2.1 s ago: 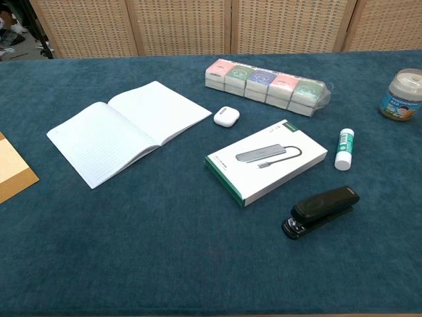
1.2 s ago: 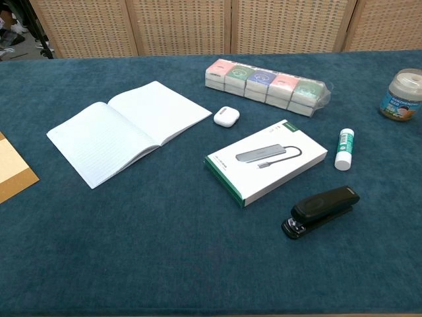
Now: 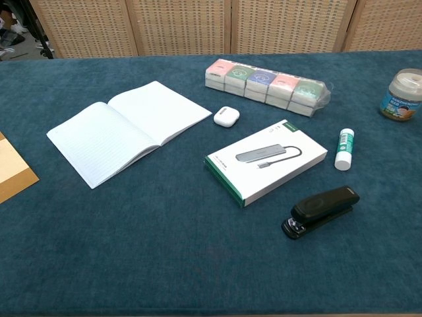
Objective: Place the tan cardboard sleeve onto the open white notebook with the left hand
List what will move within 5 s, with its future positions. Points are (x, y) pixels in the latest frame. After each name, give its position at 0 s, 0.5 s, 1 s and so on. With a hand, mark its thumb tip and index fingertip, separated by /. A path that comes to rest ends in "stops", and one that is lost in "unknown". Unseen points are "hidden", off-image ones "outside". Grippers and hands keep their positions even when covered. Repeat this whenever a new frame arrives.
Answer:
left robot hand: outside outside (0, 170)/(13, 138) (0, 178)/(5, 151) (0, 175)/(3, 143) (0, 174)/(22, 144) (0, 175)/(29, 146) (0, 176)/(33, 148) (0, 177)/(40, 150) (0, 177)/(44, 149) (0, 177)/(49, 148)

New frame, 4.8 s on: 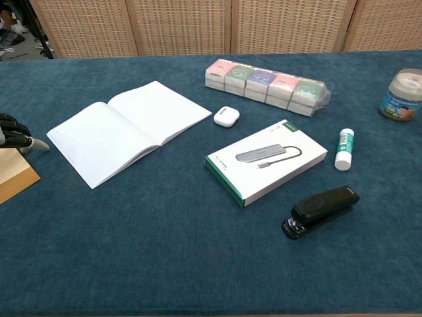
tan cardboard sleeve: (2, 162) (2, 162) (3, 160) (3, 157) (5, 154) (6, 150) (13, 129) (40, 110) (82, 98) (118, 95) (141, 103)
left robot hand: (0, 177)/(49, 149) (0, 177)/(49, 148) (0, 178)/(47, 150) (0, 176)/(47, 150) (0, 175)/(47, 149) (0, 171)/(48, 145) (0, 151)/(54, 124) (28, 129)/(80, 105) (69, 114)/(118, 89) (105, 110)/(150, 87) (128, 116)/(173, 93)

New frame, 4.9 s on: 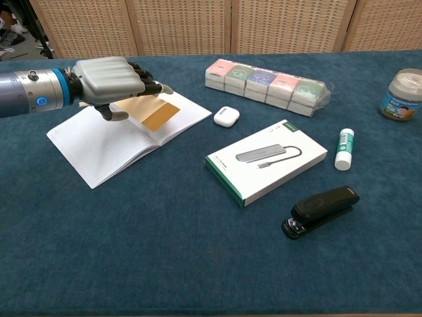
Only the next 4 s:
tan cardboard sleeve: (140, 102) (142, 106) (144, 108) (146, 113) (144, 117) stops
left robot hand: (128, 116)/(173, 92) (129, 119)/(173, 96) (132, 120)/(175, 97) (134, 123)/(177, 102) (131, 123)/(175, 100) (129, 123)/(173, 98) (122, 110)/(168, 78) (109, 100)/(149, 53) (28, 108)/(56, 46)

